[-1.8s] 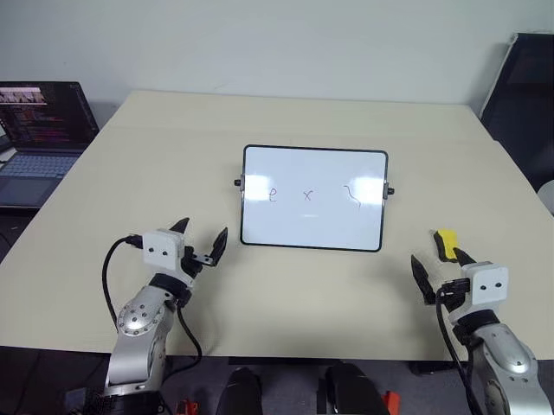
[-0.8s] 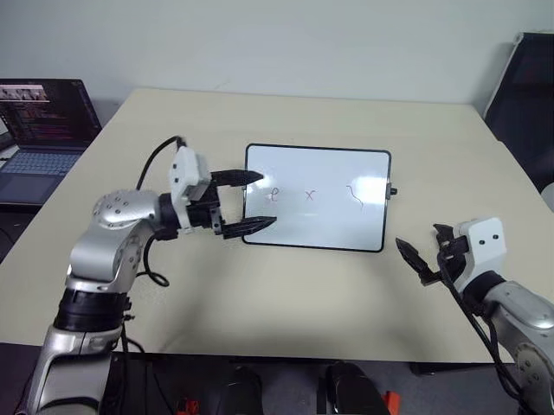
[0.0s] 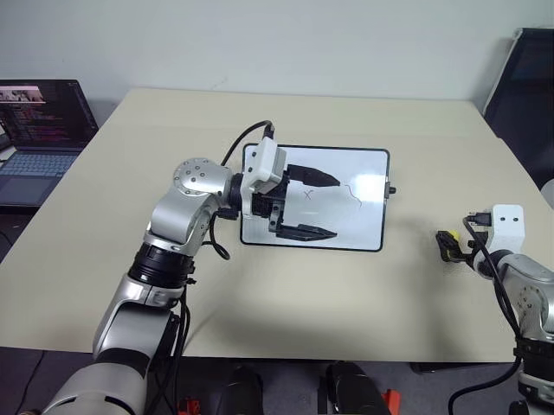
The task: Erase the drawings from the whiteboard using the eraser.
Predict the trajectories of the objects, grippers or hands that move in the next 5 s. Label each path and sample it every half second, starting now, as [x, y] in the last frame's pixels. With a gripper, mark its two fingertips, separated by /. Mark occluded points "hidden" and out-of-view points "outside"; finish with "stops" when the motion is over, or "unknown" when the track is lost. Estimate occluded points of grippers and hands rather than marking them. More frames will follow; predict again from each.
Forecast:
yellow and black eraser: [448, 246] [449, 242] [436, 232] [371, 203] [352, 184] [356, 199] [362, 217] [357, 225] [351, 233] [336, 212] [318, 192]
left gripper: [340, 184]/[338, 234] [324, 183]/[325, 230] [302, 185]/[310, 227] [275, 200]/[291, 237] [273, 203]/[288, 240] [280, 196]/[294, 234] [281, 191]/[298, 228] [256, 202]/[277, 234] [231, 213]/[256, 239] [234, 210]/[258, 238] [237, 210]/[260, 239]
right gripper: [436, 234]/[472, 227] [435, 231]/[461, 226] [421, 225]/[441, 220] [357, 201]/[377, 193] [342, 186]/[361, 177] [346, 201]/[365, 192] [351, 219]/[370, 210] [342, 224]/[361, 215] [332, 230]/[352, 220] [320, 213]/[338, 201] [307, 195]/[322, 182]

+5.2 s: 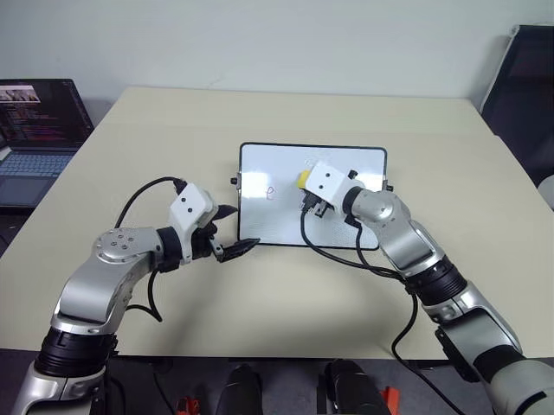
yellow and black eraser: [311, 184] [309, 195] [312, 185] [313, 198] [322, 193] [338, 233] [317, 223] [284, 198] hidden hidden hidden
left gripper: [238, 209]/[261, 239] [240, 212]/[261, 243] [239, 214]/[260, 245] [241, 215]/[261, 245] [235, 218]/[256, 246] [211, 210]/[235, 236] [206, 209]/[233, 234] [207, 206]/[234, 231] [210, 206]/[235, 232] stops
right gripper: [302, 188]/[316, 175] [301, 201]/[313, 185] [305, 191]/[317, 176] [306, 204]/[317, 188] [312, 195]/[330, 183] [319, 231]/[338, 221] [298, 224]/[316, 211] [274, 203]/[285, 187] [267, 200]/[272, 182] [266, 204]/[270, 186] [271, 209]/[274, 191]

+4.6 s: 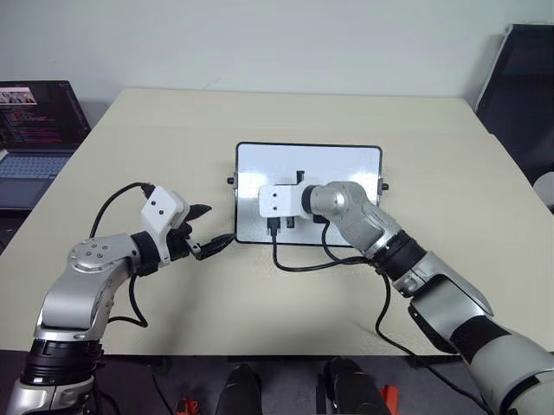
yellow and black eraser: hidden hidden [265, 195] [271, 197] [275, 195] [281, 196] [277, 193] [273, 190] [271, 195] [272, 199] [277, 209]
left gripper: [212, 207]/[236, 234] [214, 208]/[238, 235] [216, 211]/[241, 237] [220, 210]/[244, 237] [224, 210]/[247, 237] [227, 210]/[250, 237] stops
right gripper: [266, 205]/[269, 187] [273, 210]/[275, 192] [255, 203]/[257, 185] [261, 206]/[262, 188] [265, 204]/[267, 186] [271, 205]/[273, 187] [268, 203]/[268, 185] [264, 201]/[263, 182] [264, 206]/[262, 188] [265, 210]/[263, 192] [269, 220]/[267, 202]

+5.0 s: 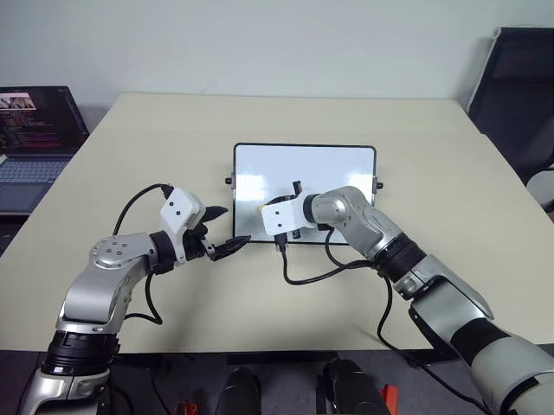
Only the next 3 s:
yellow and black eraser: [277, 209] [295, 208] [352, 218] [405, 242] [432, 249] [434, 252] [436, 254]
left gripper: [229, 209]/[251, 236] [239, 215]/[260, 243] [281, 212]/[294, 245] [341, 216]/[341, 257] [348, 209]/[347, 252] [270, 209]/[289, 237] [194, 227]/[229, 237]
right gripper: [269, 220]/[267, 202] [287, 214]/[296, 198] [339, 220]/[359, 211] [392, 237]/[411, 230] [412, 233]/[440, 226] [403, 237]/[445, 234] [404, 260]/[448, 262]

